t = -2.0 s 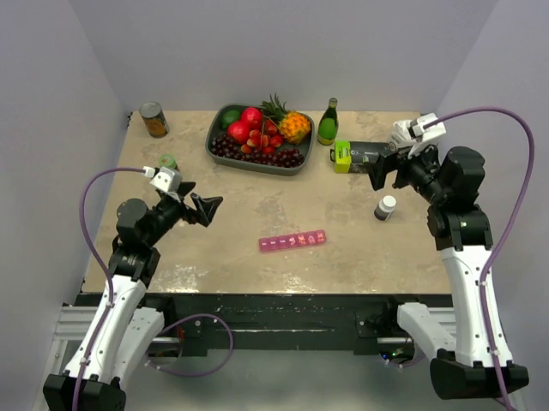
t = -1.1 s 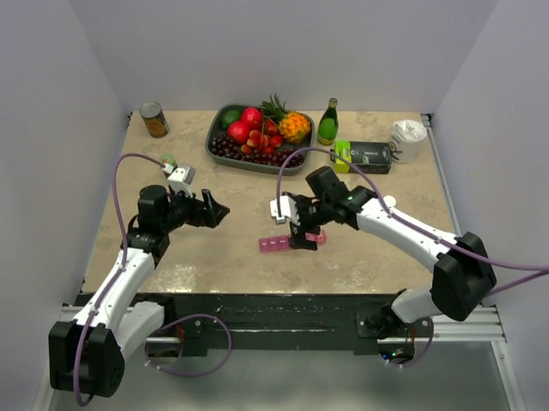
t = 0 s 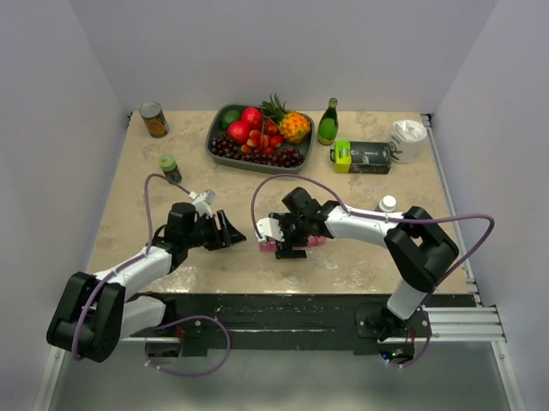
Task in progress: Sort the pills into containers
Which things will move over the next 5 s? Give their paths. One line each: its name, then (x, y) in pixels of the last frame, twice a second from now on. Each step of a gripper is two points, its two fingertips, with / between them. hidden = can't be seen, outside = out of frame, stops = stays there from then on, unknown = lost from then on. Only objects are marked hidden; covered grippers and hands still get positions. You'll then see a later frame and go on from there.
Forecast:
robot's left gripper: (233, 240)/(245, 238) (246, 246)/(256, 243) (255, 244)/(265, 242) (256, 251)/(266, 247) (264, 247)/(267, 242) (263, 245)/(267, 241) (262, 243)/(265, 242) stops
robot's right gripper: (287, 256)/(282, 231) (282, 249)/(279, 234) (281, 249)/(278, 237) (278, 246)/(276, 234) (275, 246)/(273, 234) (274, 247)/(272, 235) (276, 247)/(274, 235) (284, 234)/(284, 219) (277, 253)/(272, 227) (274, 249)/(271, 227) (276, 238)/(276, 226)

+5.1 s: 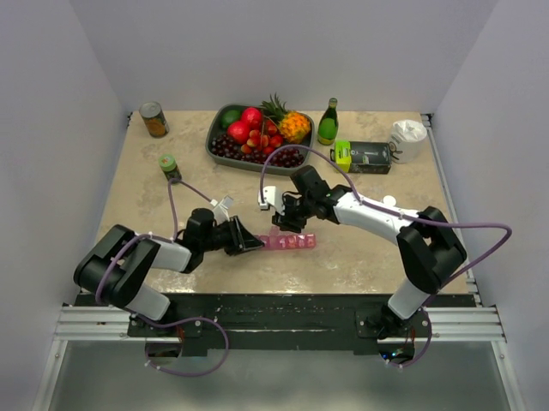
pink weekly pill organizer: (282, 242) (283, 244) (283, 244) (280, 235) (274, 232) stops
white pill bottle with dark label: (385, 208) (385, 208) (385, 208) hidden (385, 208) (385, 208) (380, 208) (373, 207) (361, 207) (319, 215) (315, 216)
white bottle cap: (389, 202) (389, 202) (389, 202) hidden hidden (389, 202) (384, 202) (378, 201) (367, 201) (328, 208) (326, 208)
robot's left gripper: (259, 246)/(263, 244) (260, 249)/(264, 247) (260, 248)/(263, 246) (253, 238)/(263, 232) (229, 231)/(245, 225) (207, 183)/(232, 190) (203, 193)/(229, 202) (204, 193)/(230, 202) (227, 203)/(246, 218) (291, 219)/(300, 250) (307, 205)/(319, 233)
robot's right gripper: (280, 229)/(281, 217) (279, 234)/(281, 222) (279, 234)/(281, 214) (302, 226)/(304, 199) (325, 212)/(333, 182) (371, 193)/(398, 178) (377, 204)/(400, 196) (383, 203)/(393, 199) (361, 199)/(370, 193) (325, 207)/(328, 201) (323, 208)/(325, 201)

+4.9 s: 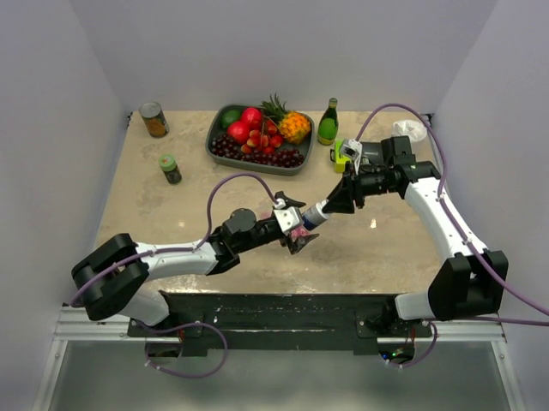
white pill bottle with dark label: (316, 216) (314, 216) (304, 227) (298, 228) (296, 232) (294, 237) (294, 236) (289, 236) (279, 229) (276, 228) (275, 228)
white bottle cap: (326, 208) (325, 209) (317, 221) (309, 223) (307, 226) (306, 232) (306, 231) (300, 232) (289, 224) (286, 223) (284, 222)
robot's left gripper: (306, 205)/(319, 233) (313, 209)/(321, 225) (307, 223)/(310, 240) (298, 224)/(304, 242) (294, 220)/(301, 237) (293, 227)/(298, 244) (297, 232)/(299, 249) (288, 232)/(292, 250) (277, 224)/(284, 241) (273, 222)/(282, 238) (273, 221)/(282, 237)
robot's right gripper: (323, 208)/(325, 201) (323, 210)/(325, 203) (321, 235)/(314, 210) (315, 217)/(320, 192) (304, 223)/(312, 215) (306, 232)/(305, 223) (312, 238)/(305, 222) (318, 226)/(315, 192) (308, 212)/(317, 194) (290, 217)/(301, 208) (286, 214)/(298, 209)

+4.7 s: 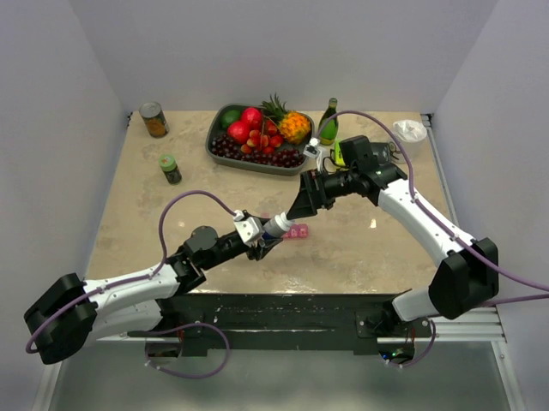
white pill bottle with dark label: (274, 228) (276, 228) (277, 227) (278, 227) (281, 237) (282, 244) (276, 237) (275, 236) (279, 241) (283, 246) (283, 249)
white bottle cap: (284, 222) (285, 222) (285, 221) (287, 221) (291, 231) (293, 238) (286, 230) (285, 230) (290, 235) (294, 240) (298, 237)
robot's left gripper: (273, 221)/(282, 237) (274, 222)/(283, 238) (276, 219)/(285, 236) (277, 217)/(286, 233) (285, 238)/(290, 256) (284, 242)/(289, 260) (278, 230)/(285, 247) (276, 228)/(285, 244) (278, 233)/(285, 250) (285, 242)/(289, 260) (286, 244)/(289, 262)
robot's right gripper: (287, 216)/(299, 210) (286, 214)/(298, 209) (285, 214)/(297, 210) (287, 217)/(291, 215) (297, 244)/(292, 232) (296, 249)/(286, 217) (286, 235)/(298, 220) (283, 229)/(292, 221) (288, 234)/(290, 227) (299, 246)/(294, 234) (301, 243)/(296, 230)

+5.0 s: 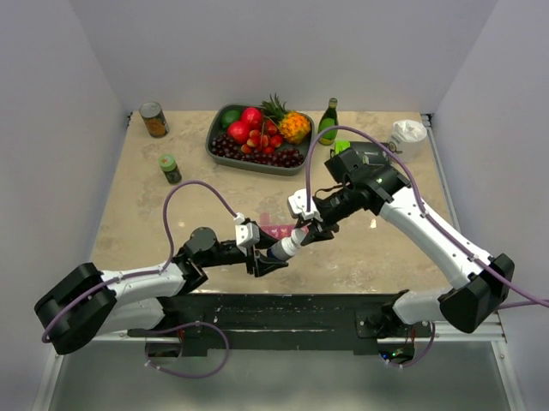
white pill bottle with dark label: (283, 249) (284, 258) (277, 236) (267, 234) (255, 214) (245, 179) (240, 174) (247, 209) (246, 233) stops
white bottle cap: (298, 236) (301, 227) hidden (345, 225) stops
robot's left gripper: (285, 246)/(288, 263) (286, 255)/(287, 272) (275, 231)/(282, 246) (262, 228)/(269, 245) (256, 228)/(262, 245) (218, 133)/(232, 144) (231, 147)/(244, 165) (249, 201)/(256, 218) (242, 234)/(246, 249) stops
robot's right gripper: (301, 241)/(296, 229) (303, 233)/(299, 220) (336, 220)/(341, 213) (335, 235)/(350, 218) (322, 225)/(329, 198) (319, 230)/(325, 203) (320, 231)/(326, 204) (321, 230)/(328, 203) stops

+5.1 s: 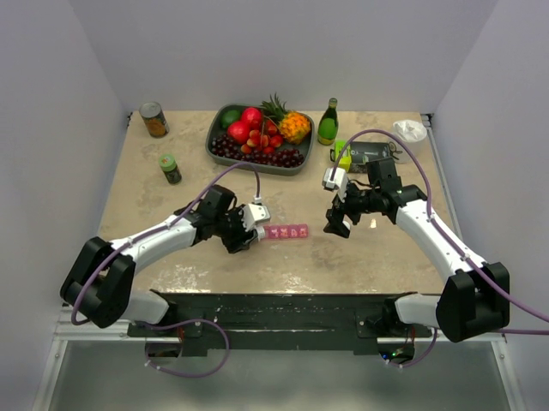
white pill bottle with dark label: (250, 233) (253, 232) (254, 231) (255, 231) (256, 230) (257, 229) stops

